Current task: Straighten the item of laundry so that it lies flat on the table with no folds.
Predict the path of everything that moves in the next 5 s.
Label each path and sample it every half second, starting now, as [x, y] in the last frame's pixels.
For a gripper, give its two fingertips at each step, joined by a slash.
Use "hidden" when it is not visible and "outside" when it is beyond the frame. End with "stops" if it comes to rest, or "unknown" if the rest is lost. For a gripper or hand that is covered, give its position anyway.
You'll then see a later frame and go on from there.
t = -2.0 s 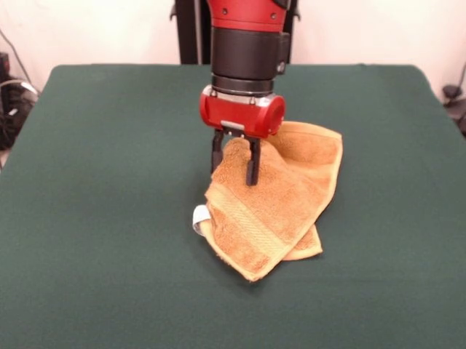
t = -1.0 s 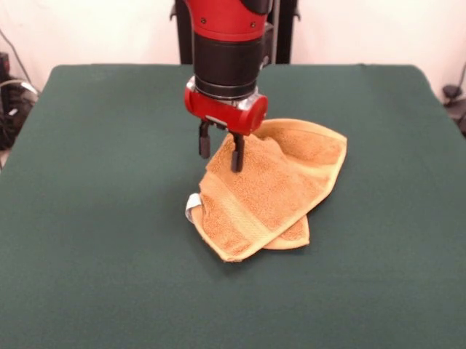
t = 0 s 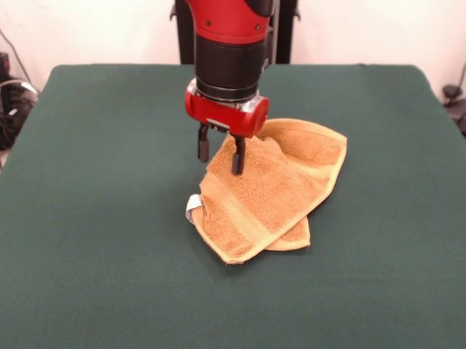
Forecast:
gripper: [232, 172]/[208, 162] [233, 173]/[208, 163] [232, 177]/[207, 168] [232, 182]/[207, 172] [221, 178]/[219, 178] [224, 180]/[224, 180] [224, 180]/[224, 180] [223, 179]/[223, 179] [224, 176]/[224, 176] [230, 176]/[230, 176] [229, 177]/[229, 177]

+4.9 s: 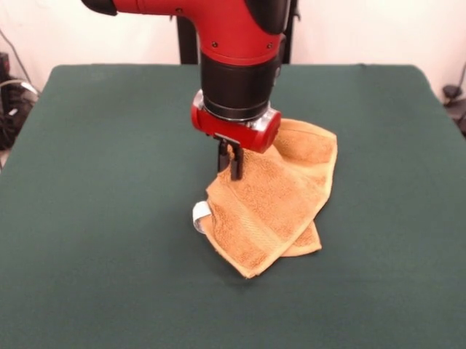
orange towel: [267, 192] [260, 195] [253, 192] [246, 187] [243, 187] [238, 187] [244, 189] [282, 188] [316, 184] [328, 184] [334, 184]
gripper: [230, 177]/[230, 177] [223, 180]/[223, 180] [216, 176]/[216, 176] [209, 169]/[209, 169] [209, 168]/[209, 168] [209, 167]/[209, 167] [222, 163]/[222, 163] [270, 158]/[270, 158] [316, 152]/[316, 152] [320, 153]/[320, 153] [325, 152]/[325, 152]

